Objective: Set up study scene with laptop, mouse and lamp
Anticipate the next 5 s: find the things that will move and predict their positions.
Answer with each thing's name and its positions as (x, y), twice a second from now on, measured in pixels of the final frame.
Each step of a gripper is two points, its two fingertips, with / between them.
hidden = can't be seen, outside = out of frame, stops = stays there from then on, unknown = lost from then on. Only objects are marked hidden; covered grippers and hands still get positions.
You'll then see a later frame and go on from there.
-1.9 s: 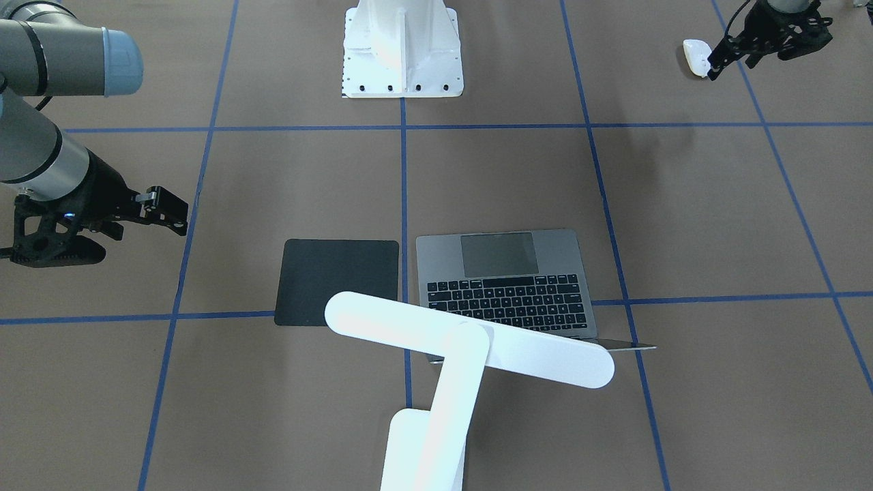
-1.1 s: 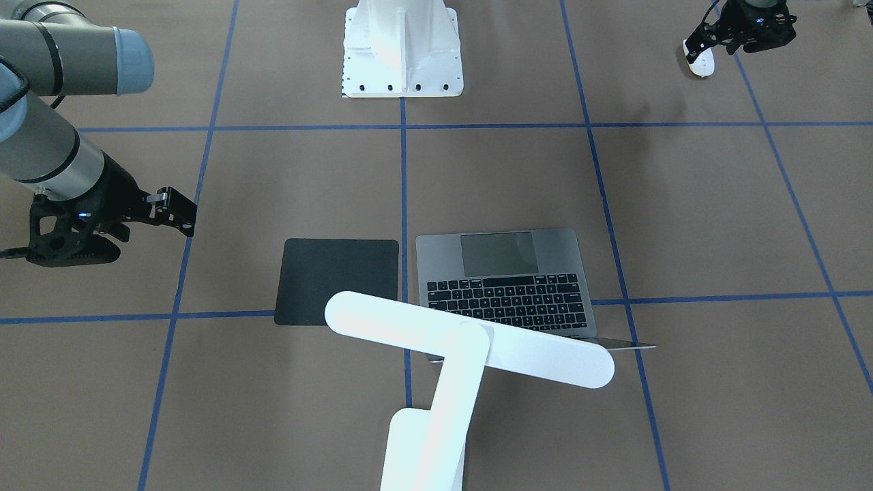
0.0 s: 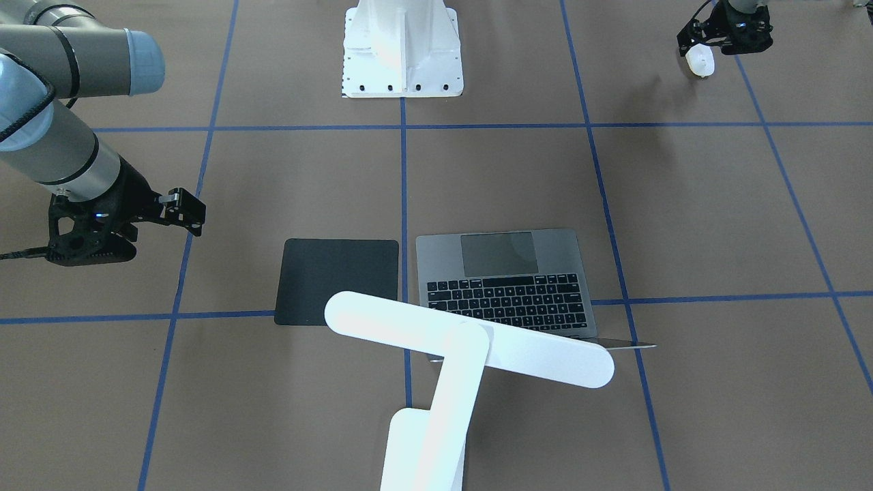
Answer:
white computer mouse: (698, 57) (698, 57) (698, 57) (698, 57) (698, 57) (695, 56) (690, 54) (666, 57) (621, 66) (577, 74) (513, 109)
robot's left gripper: (721, 50)/(683, 53) (725, 51)/(687, 54) (720, 54)/(682, 56) (720, 54)/(682, 56) (715, 56)/(681, 57) (708, 57)/(683, 57) (704, 55)/(681, 55) (676, 45)/(654, 43) (627, 46)/(604, 46) (581, 67)/(559, 69) (518, 103)/(492, 107)

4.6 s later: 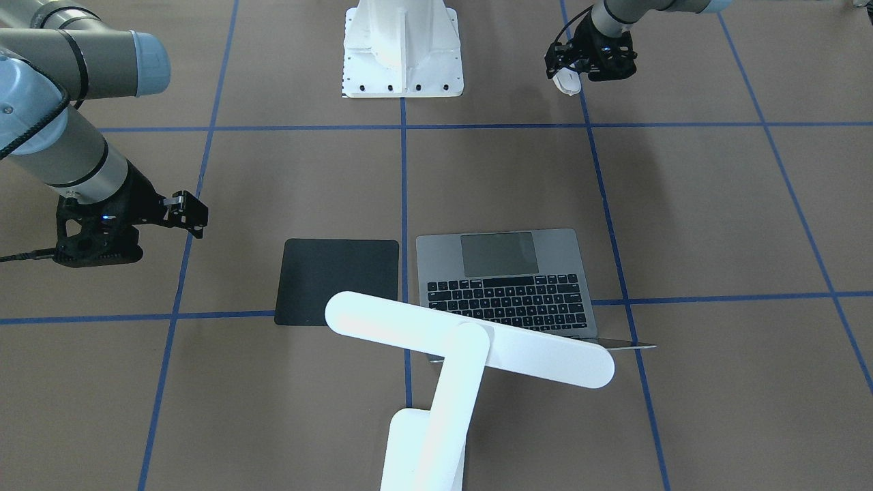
white computer mouse: (566, 76) (496, 119) (426, 161) (372, 200) (357, 230) (355, 243) (354, 255) (354, 265) stops
robot's left gripper: (569, 76)/(546, 78) (501, 111)/(475, 115) (432, 158)/(404, 164) (379, 195)/(348, 200) (374, 227)/(342, 229) (381, 253)/(350, 253) (377, 261)/(345, 262) (373, 263)/(340, 265) (381, 264)/(332, 267) (383, 259)/(332, 262) (492, 213)/(443, 211)
robot's right gripper: (198, 233)/(139, 238) (192, 234)/(133, 239) (160, 236)/(101, 238) (148, 236)/(88, 238) (146, 236)/(85, 238) (145, 237)/(85, 239) (144, 238)/(84, 239) (144, 238)/(83, 239) (143, 238)/(82, 239) (123, 240)/(60, 243) (50, 230)/outside

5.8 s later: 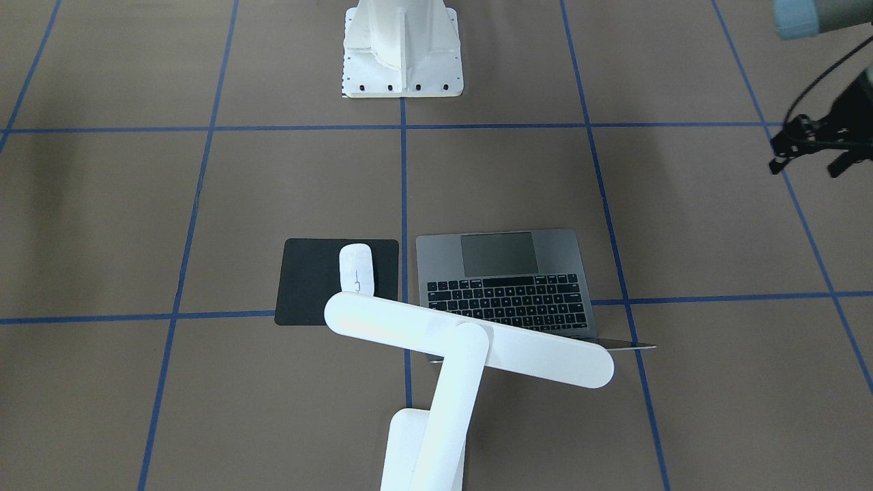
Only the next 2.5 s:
robot's left gripper: (827, 174)/(772, 170) outside outside outside stops

